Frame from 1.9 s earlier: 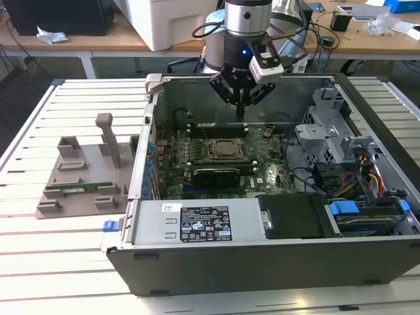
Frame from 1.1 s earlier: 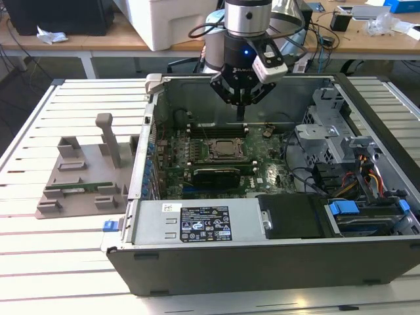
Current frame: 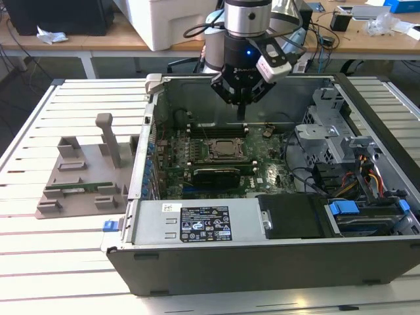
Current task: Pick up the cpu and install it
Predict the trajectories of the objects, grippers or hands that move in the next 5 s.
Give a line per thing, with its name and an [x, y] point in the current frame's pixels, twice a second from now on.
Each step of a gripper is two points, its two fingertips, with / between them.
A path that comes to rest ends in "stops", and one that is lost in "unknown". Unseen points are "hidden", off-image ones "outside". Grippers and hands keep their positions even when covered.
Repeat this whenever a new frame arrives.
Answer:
gripper: [240, 118]/[240, 118] [240, 116]/[239, 116] [236, 116]/[236, 116] [232, 116]/[232, 116] [225, 116]/[225, 116] [222, 116]/[221, 116] [218, 117]/[218, 117] [215, 117]/[215, 117] [212, 117]/[211, 117] [207, 116]/[207, 116] [200, 115]/[200, 115]

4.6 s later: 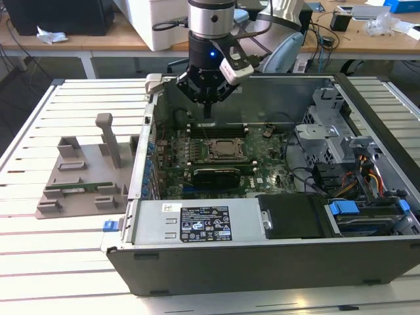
thin metal CPU socket lever: [204, 131] [204, 131] [204, 131] [204, 131] [204, 131] [207, 131] [214, 132] [221, 133] stops
gripper: [206, 116]/[206, 116] [199, 115]/[198, 115] [194, 115]/[193, 115] [192, 118]/[192, 118] [196, 119]/[195, 119] [201, 119]/[201, 119] [207, 120]/[207, 120] [211, 120]/[210, 120] [211, 121]/[210, 121] [210, 124]/[210, 124] [210, 126]/[210, 126]

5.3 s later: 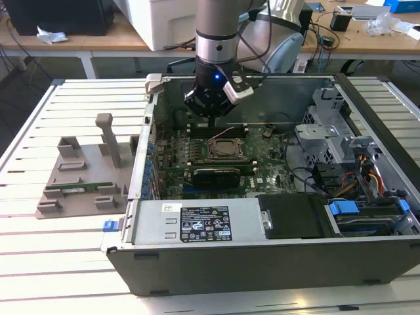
gripper: [210, 128]/[210, 128] [210, 130]/[210, 130] [210, 129]/[210, 129] [210, 130]/[210, 130] [212, 131]/[211, 131] [214, 131]/[214, 131] [217, 132]/[217, 132] [219, 133]/[219, 133] [222, 134]/[222, 134] [226, 135]/[225, 135] [228, 136]/[227, 136]

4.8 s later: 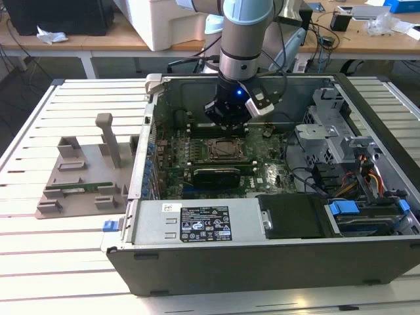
gripper: [227, 135]/[227, 135] [229, 137]/[229, 137] [229, 138]/[229, 138] [229, 138]/[229, 138] [229, 138]/[229, 138] [230, 137]/[229, 137] [230, 137]/[230, 137] [231, 142]/[231, 142] [232, 145]/[231, 145] [232, 142]/[232, 142] [233, 137]/[232, 137]

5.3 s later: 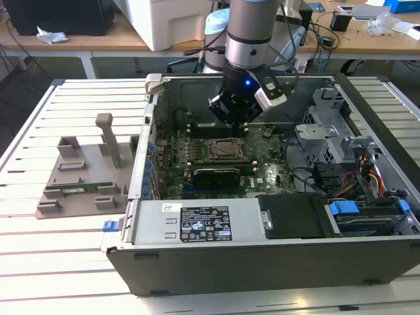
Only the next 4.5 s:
gripper: [233, 135]/[233, 135] [233, 131]/[233, 131] [234, 126]/[234, 126] [234, 124]/[234, 124] [234, 124]/[234, 124] [234, 124]/[234, 124] [234, 124]/[234, 124] [235, 127]/[235, 127] [236, 130]/[235, 130] [236, 132]/[236, 132]

